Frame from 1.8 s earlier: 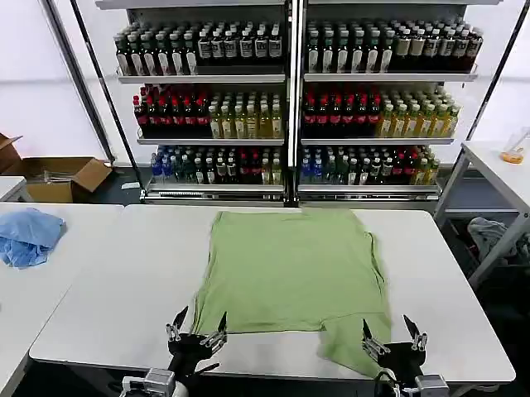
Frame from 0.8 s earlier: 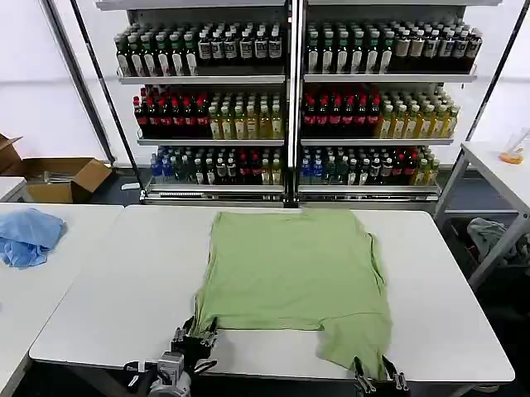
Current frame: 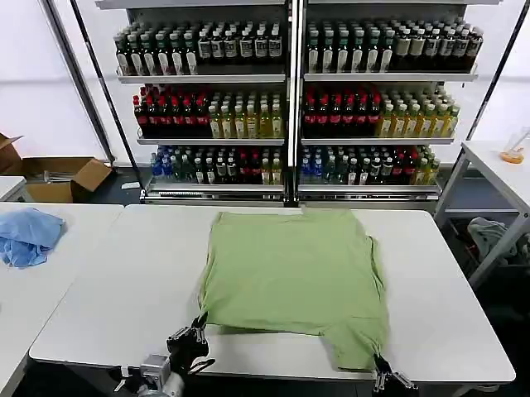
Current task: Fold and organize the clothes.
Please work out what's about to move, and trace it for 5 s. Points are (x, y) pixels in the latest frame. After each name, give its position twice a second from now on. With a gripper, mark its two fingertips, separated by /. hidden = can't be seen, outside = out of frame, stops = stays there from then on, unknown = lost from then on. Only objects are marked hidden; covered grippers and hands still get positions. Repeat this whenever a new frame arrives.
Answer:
light green shirt: (298, 277) (293, 269) (291, 262) (290, 261) (290, 261) (290, 261) (292, 273) (295, 284) (296, 292) (295, 296) (294, 299)
robot's left gripper: (205, 309)/(205, 309) (204, 296)/(204, 296) (212, 283)/(212, 284) (202, 269)/(229, 274) (194, 279)/(222, 282) (206, 288)/(206, 288) (206, 291)/(206, 291) (201, 306)/(201, 306) (172, 324)/(204, 328) (167, 298)/(198, 302) (180, 263)/(207, 266)
robot's right gripper: (381, 336)/(381, 336) (385, 295)/(385, 295) (371, 267)/(371, 267) (346, 270)/(374, 265) (361, 281)/(390, 277) (376, 295)/(376, 295) (376, 302)/(376, 302) (382, 321)/(382, 321) (376, 330)/(409, 323) (366, 281)/(398, 276) (346, 242)/(373, 240)

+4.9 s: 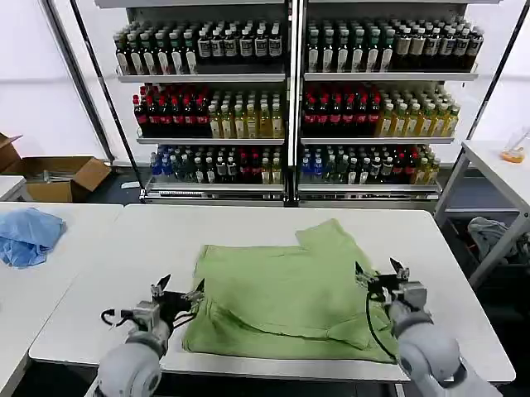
light green shirt: (294, 299) (294, 299) (294, 299) (294, 299) (294, 297) (293, 296) (292, 297) (291, 299) (290, 304) (291, 312) (291, 313)
robot's left gripper: (177, 269)/(206, 273) (189, 243)/(215, 246) (195, 237)/(219, 240) (207, 243)/(209, 243) (208, 249)/(209, 249) (208, 242)/(208, 242) (201, 236)/(202, 236) (196, 242)/(197, 242) (198, 267)/(199, 268) (190, 276)/(215, 280) (186, 278)/(214, 280)
robot's right gripper: (350, 248)/(378, 245) (330, 226)/(355, 224) (327, 222)/(350, 221) (332, 229)/(345, 229) (336, 232)/(336, 232) (336, 227)/(336, 227) (341, 214)/(341, 214) (357, 227)/(357, 227) (364, 258)/(364, 258) (351, 273)/(380, 271) (356, 278)/(386, 275)

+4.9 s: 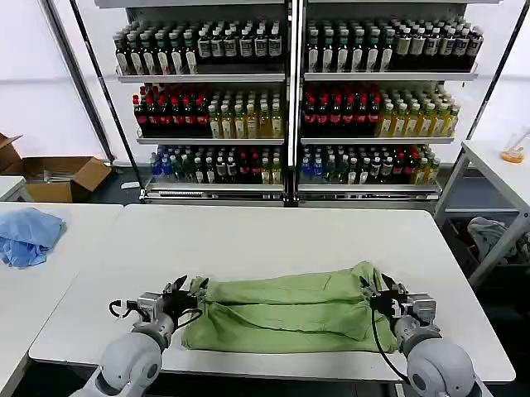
light green shirt: (291, 313) (291, 313) (291, 313) (248, 307) (204, 300) (205, 297) (226, 298) (230, 302) stops
robot's left gripper: (186, 276)/(213, 278) (191, 292)/(219, 292) (206, 301)/(207, 301) (193, 297)/(194, 297) (124, 262)/(125, 262) (152, 245)/(152, 244) (228, 253)/(228, 253) (261, 266)/(284, 262) (222, 264)/(247, 261) (171, 279)/(198, 275) (182, 287)/(207, 283)
robot's right gripper: (357, 276)/(386, 273) (358, 285)/(388, 282) (362, 286)/(392, 283) (363, 284)/(394, 281) (362, 283)/(393, 280) (365, 285)/(395, 282) (365, 284)/(396, 281) (365, 285)/(396, 282) (363, 284)/(393, 282) (361, 287)/(392, 284) (365, 286)/(396, 284)

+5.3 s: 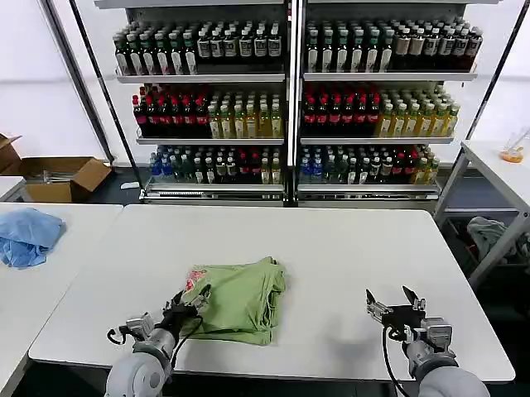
light green shirt: (230, 303) (230, 302) (216, 297) (141, 277) (156, 266) (213, 269) (244, 273) (251, 274) (251, 274) (256, 272) (272, 268)
robot's left gripper: (199, 286)/(199, 286) (198, 284)/(199, 284) (184, 274)/(185, 274) (112, 241)/(113, 240) (162, 236)/(163, 236) (244, 254)/(270, 261) (289, 243)/(316, 249) (216, 228)/(244, 228) (164, 231)/(195, 228) (152, 234)/(184, 231) (150, 234)/(182, 231)
robot's right gripper: (367, 286)/(398, 283) (367, 286)/(398, 283) (369, 284)/(400, 281) (365, 279)/(397, 276) (367, 283)/(398, 281) (373, 284)/(406, 283) (370, 277)/(402, 276) (328, 265)/(356, 266) (284, 258)/(304, 261) (288, 260)/(288, 260) (308, 253)/(308, 253)

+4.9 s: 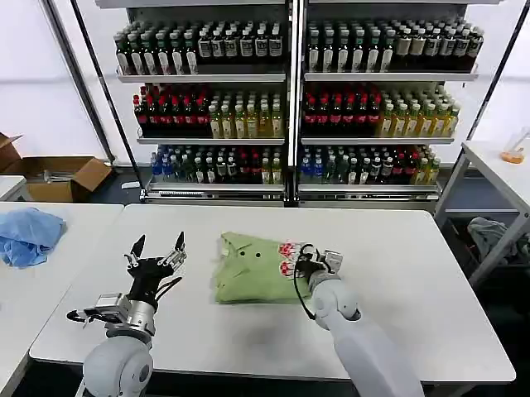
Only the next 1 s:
light green shirt: (267, 270) (277, 266) (277, 265)
robot's left gripper: (149, 234)/(182, 231) (157, 236)/(189, 234) (166, 244)/(198, 243)
robot's right gripper: (302, 255)/(302, 255) (312, 243)/(336, 242) (344, 248)/(374, 245)

